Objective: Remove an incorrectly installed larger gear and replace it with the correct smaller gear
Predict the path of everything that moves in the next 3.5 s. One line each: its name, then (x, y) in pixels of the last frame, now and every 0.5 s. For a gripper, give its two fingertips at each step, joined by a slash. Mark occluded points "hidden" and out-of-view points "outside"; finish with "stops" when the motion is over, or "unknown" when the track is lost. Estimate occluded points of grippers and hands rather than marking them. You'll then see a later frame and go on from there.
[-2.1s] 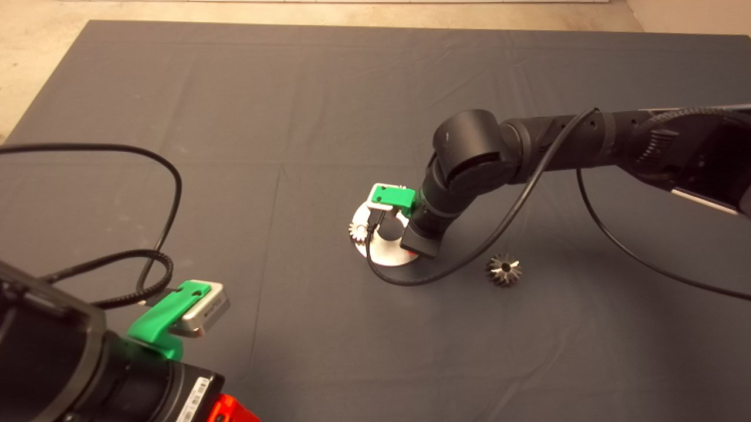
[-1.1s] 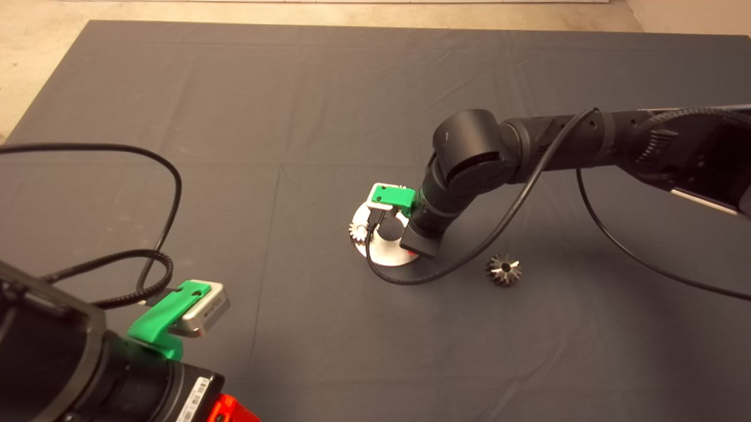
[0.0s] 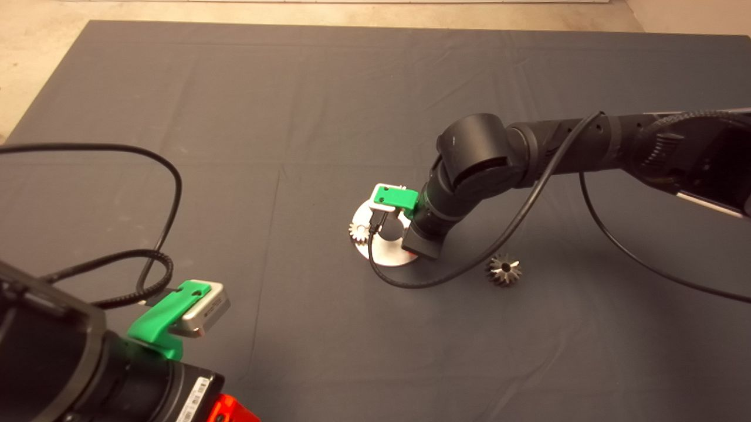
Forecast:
robot's right gripper: (414, 252)/(421, 234) (414, 258)/(421, 239) (414, 258)/(421, 239) (414, 256)/(421, 237) (414, 258)/(422, 237) (414, 228)/(425, 198) (425, 143)/(452, 105) (466, 185)/(512, 156)

